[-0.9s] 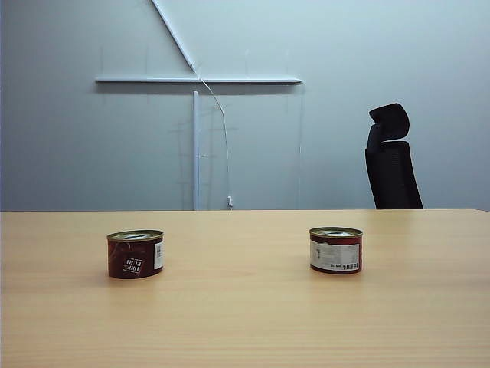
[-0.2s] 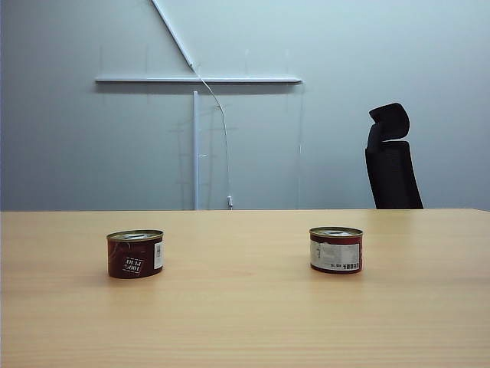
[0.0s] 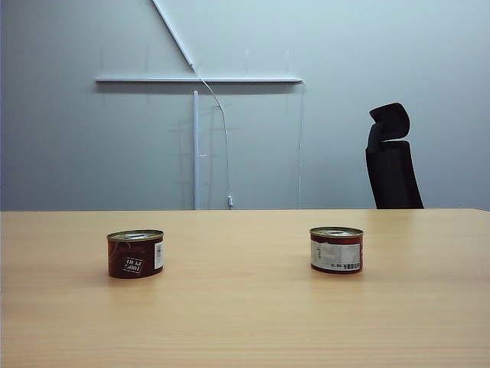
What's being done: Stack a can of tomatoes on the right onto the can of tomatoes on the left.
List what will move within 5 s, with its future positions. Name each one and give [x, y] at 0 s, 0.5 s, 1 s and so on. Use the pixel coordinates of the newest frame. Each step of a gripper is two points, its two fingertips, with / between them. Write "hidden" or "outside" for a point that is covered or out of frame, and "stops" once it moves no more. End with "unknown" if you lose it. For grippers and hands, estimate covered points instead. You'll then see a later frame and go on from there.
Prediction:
red tomato can with white label: [336, 250] [336, 250] [336, 250] [336, 250] [264, 192] [172, 198] [137, 208] [135, 217] stops
robot's left gripper: outside [24, 215]/[24, 215] [39, 214]/[39, 214] [43, 214]/[43, 214] [21, 210]/[21, 210] outside outside outside outside stops
robot's right gripper: outside [452, 63]/[484, 85] [320, 206]/[370, 211] [316, 260]/[365, 258] [248, 195]/[275, 201] [139, 193]/[173, 196] [118, 214]/[155, 214] [98, 206]/[159, 203] outside outside [441, 19]/[443, 19]

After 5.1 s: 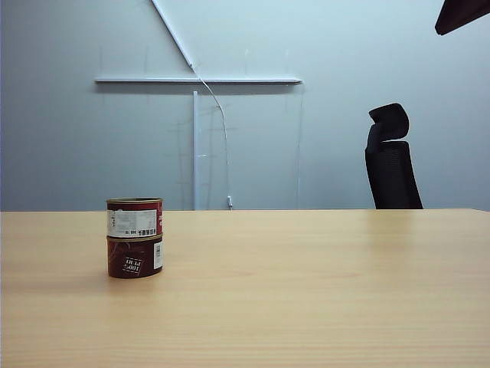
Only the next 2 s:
robot's right gripper: [445, 25]/[447, 25] outside outside outside outside

